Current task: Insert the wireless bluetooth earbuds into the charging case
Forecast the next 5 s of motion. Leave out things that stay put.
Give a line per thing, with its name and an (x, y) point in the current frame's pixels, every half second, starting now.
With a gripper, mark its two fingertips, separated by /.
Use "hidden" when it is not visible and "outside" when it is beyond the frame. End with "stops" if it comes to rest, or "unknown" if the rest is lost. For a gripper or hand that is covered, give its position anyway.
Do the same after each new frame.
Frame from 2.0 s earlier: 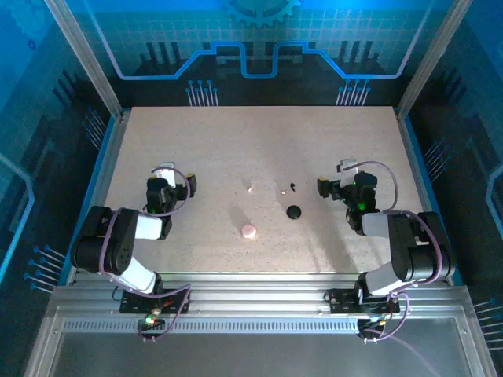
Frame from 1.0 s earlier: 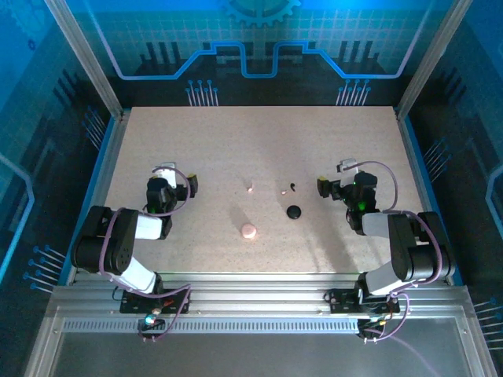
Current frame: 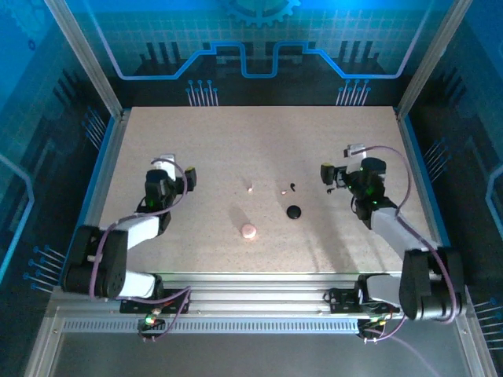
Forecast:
robot's left gripper: (163, 169)/(189, 169) (181, 162)/(204, 161) (180, 180)/(204, 176) (179, 180)/(199, 174) (178, 174)/(198, 169) (174, 172)/(194, 167) (174, 172)/(194, 167) (174, 172)/(194, 167) (181, 171)/(200, 167) (214, 175)/(230, 181) (230, 193)/(242, 206)
robot's right gripper: (326, 164)/(353, 161) (304, 191)/(330, 187) (285, 230)/(308, 225) (263, 227)/(286, 226) (245, 225)/(265, 224) (241, 229)/(260, 227) (240, 233)/(258, 231) (242, 233)/(256, 231) (249, 228)/(261, 227) (267, 204)/(278, 206) (272, 190)/(281, 193)

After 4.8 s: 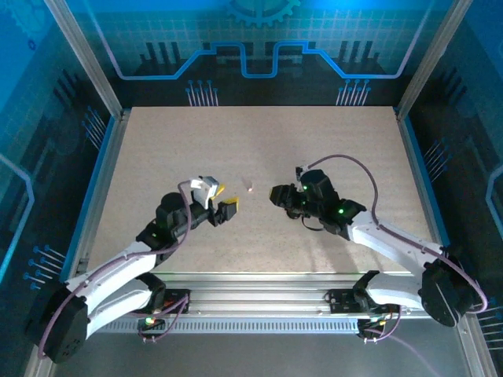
pink charging case: hidden (266, 186) (262, 189) (258, 189) (254, 189) (251, 191) (249, 194) (251, 200) (255, 211) (256, 214) (259, 211)
robot's left gripper: (224, 187)/(237, 198) (245, 197)/(254, 213) (248, 194)/(259, 211) (247, 190)/(258, 203) (246, 188)/(256, 199) (247, 189)/(254, 197) (247, 194)/(251, 199) (247, 199)/(249, 203) (251, 213)/(252, 217) stops
robot's right gripper: (273, 193)/(282, 196) (266, 184)/(274, 185) (258, 189)/(266, 189) (254, 190)/(261, 190) (250, 188)/(257, 188) (247, 190)/(254, 190) (252, 187)/(263, 185) (265, 202)/(271, 186) (267, 221)/(264, 199) (267, 225)/(261, 206) (264, 213)/(263, 211)

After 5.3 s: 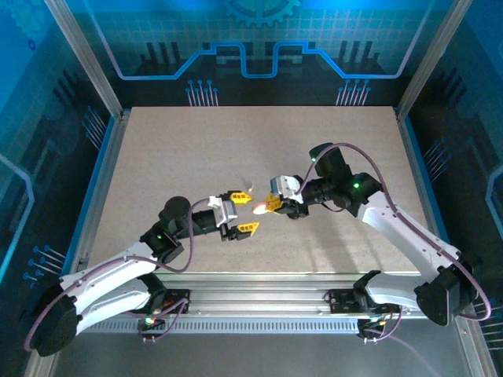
pink charging case: (261, 208) (259, 211) (256, 214) (254, 214) (253, 214) (253, 214) (253, 213) (254, 211) (254, 208) (244, 197) (227, 185)
robot's left gripper: (252, 200)/(258, 222) (250, 204)/(256, 225) (252, 209)/(256, 225) (254, 210)/(257, 223) (255, 211)/(257, 222) (255, 213)/(257, 219) (255, 212)/(256, 219) (254, 210)/(255, 216) (254, 210)/(255, 216) (243, 199)/(245, 204) (228, 188)/(231, 192)
robot's right gripper: (268, 206)/(267, 204) (269, 207)/(269, 205) (262, 213)/(262, 211) (261, 213)/(261, 212) (261, 213)/(260, 211) (260, 217)/(257, 204) (259, 217)/(256, 204) (259, 213)/(257, 199) (262, 198)/(262, 184) (265, 189)/(268, 177) (258, 181)/(265, 172)

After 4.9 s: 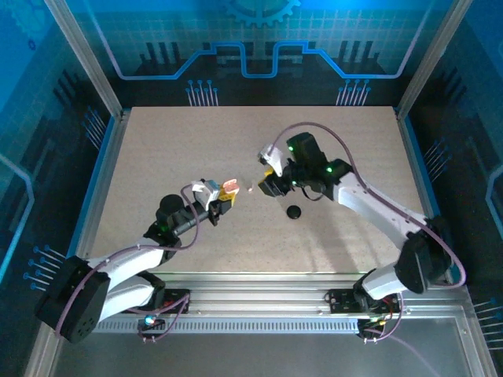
pink charging case: (230, 187) (207, 176) (202, 176) (201, 175) (200, 175) stops
robot's left gripper: (230, 189)/(233, 193) (206, 180)/(210, 182) (202, 179)/(206, 181) (201, 179)/(205, 181) (201, 178)/(205, 180) stops
robot's right gripper: (260, 184)/(266, 175) (252, 184)/(256, 173) (252, 184)/(248, 173) (255, 189)/(249, 180) (253, 192)/(246, 184) (257, 192)/(253, 187) (263, 202)/(259, 197) (255, 194)/(255, 186) (252, 191)/(260, 186) (250, 192)/(259, 190) (250, 196)/(260, 195)

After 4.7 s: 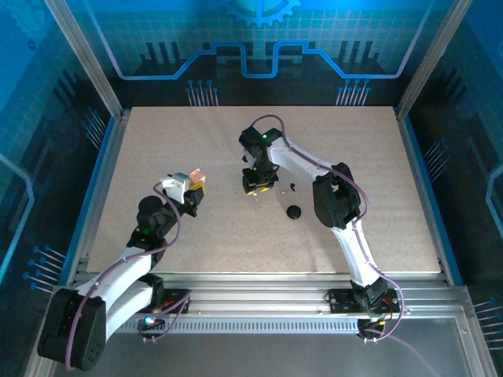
pink charging case: (197, 177) (197, 177) (197, 177) (197, 177) (206, 181) (229, 187) (246, 191) (252, 191) (255, 190) (256, 188) (254, 185)
pink earbud: (255, 196) (255, 196) (256, 196) (257, 196) hidden hidden hidden hidden hidden hidden (255, 183)
robot's left gripper: (197, 180)/(201, 182) (198, 180)/(202, 182) (198, 181)/(202, 182) (198, 180)/(202, 182) (207, 185)/(211, 187) (232, 194)/(235, 196) (245, 194)/(248, 197) (253, 194)/(256, 196) (255, 193)/(259, 196) (259, 190)/(262, 193) (256, 186)/(260, 190)
robot's right gripper: (250, 193)/(260, 191) (250, 196)/(260, 194) (252, 196)/(259, 195) (255, 195)/(259, 195) (260, 198)/(263, 198) (264, 196)/(268, 197) (268, 184)/(272, 185) (271, 179)/(274, 179) (260, 178)/(263, 178) stops

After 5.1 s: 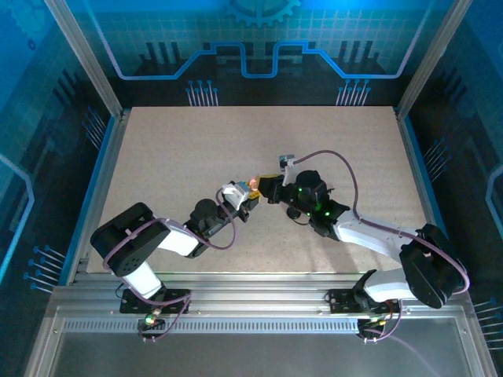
pink charging case: (254, 185) (254, 182) (254, 182) (255, 183) (256, 184) (261, 190) (264, 193) stops
pink earbud: (255, 183) (256, 182) (256, 182) (257, 183) (257, 184) (262, 190) (265, 193) stops
robot's left gripper: (256, 186)/(259, 189) (256, 184)/(259, 187) (256, 184)/(259, 187) (256, 183)/(259, 187) (256, 182)/(259, 185) (262, 192)/(265, 196) (264, 194)/(267, 199) stops
robot's right gripper: (258, 178)/(261, 178) (258, 179)/(261, 179) (257, 180)/(261, 179) (255, 181)/(263, 179) (259, 181)/(269, 179) (276, 193)/(285, 192) (274, 200)/(281, 201) (271, 198)/(277, 199) (270, 197)/(276, 198) (269, 194)/(274, 195) (268, 192)/(273, 193)

